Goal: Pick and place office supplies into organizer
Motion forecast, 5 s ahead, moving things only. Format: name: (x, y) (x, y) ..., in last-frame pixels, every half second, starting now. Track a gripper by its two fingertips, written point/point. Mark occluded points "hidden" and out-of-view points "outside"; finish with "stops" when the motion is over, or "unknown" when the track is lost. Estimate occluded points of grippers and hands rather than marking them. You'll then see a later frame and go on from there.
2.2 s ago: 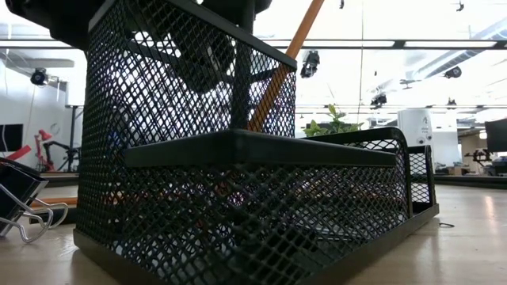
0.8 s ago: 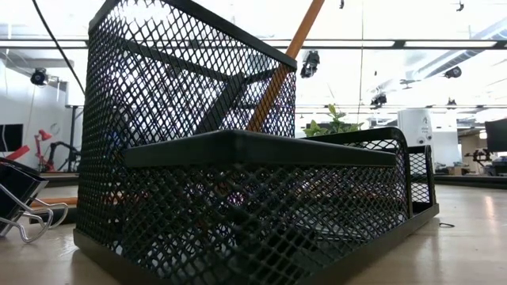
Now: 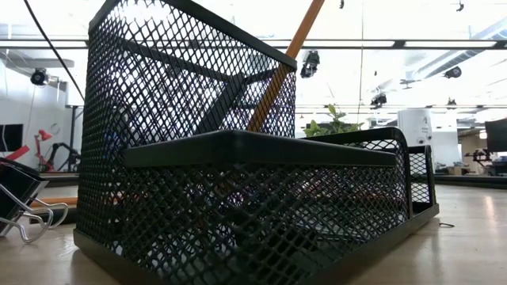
yellow-handled scissors: hidden hidden hidden hidden hidden hidden hidden (505, 197) (504, 211) stops

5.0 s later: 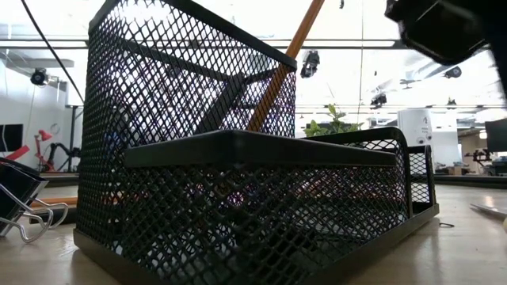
masking tape roll: (505, 225) (505, 225) (500, 231) (495, 237) hidden hidden hidden hidden hidden (505, 224) (505, 224)
robot's right gripper: outside outside outside (468, 221)/outside outside outside outside outside outside outside outside

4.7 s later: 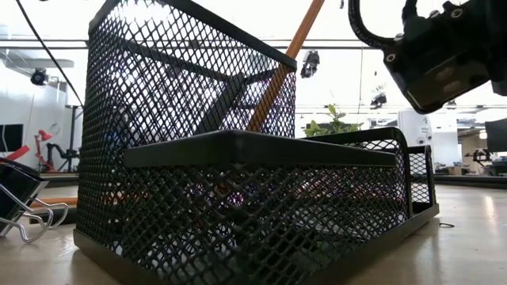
yellow-handled scissors: hidden hidden hidden hidden hidden hidden hidden (483, 46) hidden hidden (170, 3)
robot's right gripper: outside outside outside outside outside outside (466, 82)/(467, 82) (383, 40)/(384, 41) outside outside outside

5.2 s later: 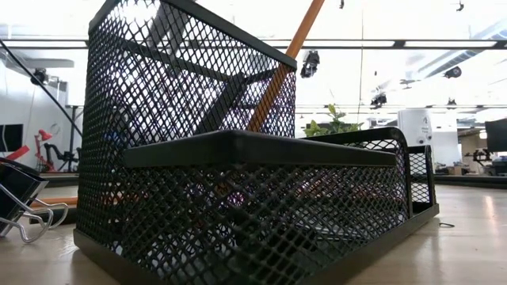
yellow-handled scissors: (170, 3) (182, 32) (201, 15) (215, 46) (223, 59) (230, 73) (240, 99) stops
black mesh organizer: (242, 162) (248, 162) (273, 158) (262, 153) (266, 156) (270, 159) stops
black pen: (195, 146) (201, 146) (220, 144) (207, 144) (203, 146) (199, 148) stops
robot's right gripper: outside (178, 19)/(180, 19) outside outside outside outside outside outside (311, 27)/(340, 37) (346, 107)/(373, 106) (364, 117)/(396, 124)

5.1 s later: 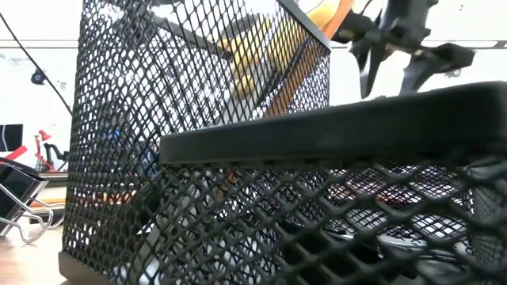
robot's left gripper: outside (140, 105)/(139, 98) (95, 181)/(94, 176) (87, 190)/(85, 187) (93, 196)/(92, 193) (100, 203)/(99, 201) (77, 229)/(76, 230) (93, 213)/(93, 213) (113, 192)/(113, 192) (127, 180)/(126, 180) (128, 195)/(127, 193)
robot's right gripper: (367, 101)/(398, 110) (370, 70)/(398, 84) (366, 73)/(392, 89) (360, 69)/(387, 86) (357, 69)/(383, 86) (359, 70)/(385, 86) (358, 70)/(384, 86) (358, 70)/(384, 86) (352, 67)/(377, 84) stops

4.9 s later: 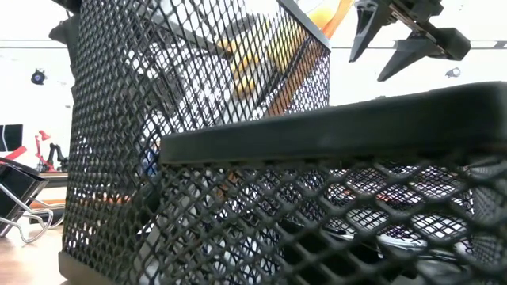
orange pencil: (99, 199) (99, 199) (99, 199) (99, 199) (99, 199) (99, 199) (103, 199) (123, 199) (128, 198) stops
robot's left gripper: (129, 191)/(129, 189) (134, 180)/(133, 174) (132, 191)/(132, 189) (126, 206)/(124, 204) (131, 240)/(128, 244) (136, 253)/(132, 260) (137, 256)/(137, 256) (162, 215)/(162, 215) (170, 193)/(170, 193) (177, 174)/(177, 174) (168, 146)/(168, 146)
robot's right gripper: (351, 66)/(376, 83) (349, 64)/(374, 82) (349, 65)/(374, 83) (349, 66)/(374, 83) (348, 67)/(373, 85) (348, 67)/(374, 85) (348, 67)/(374, 85) (348, 67)/(373, 85) (348, 67)/(374, 85) (348, 67)/(373, 85) (355, 56)/(368, 79)

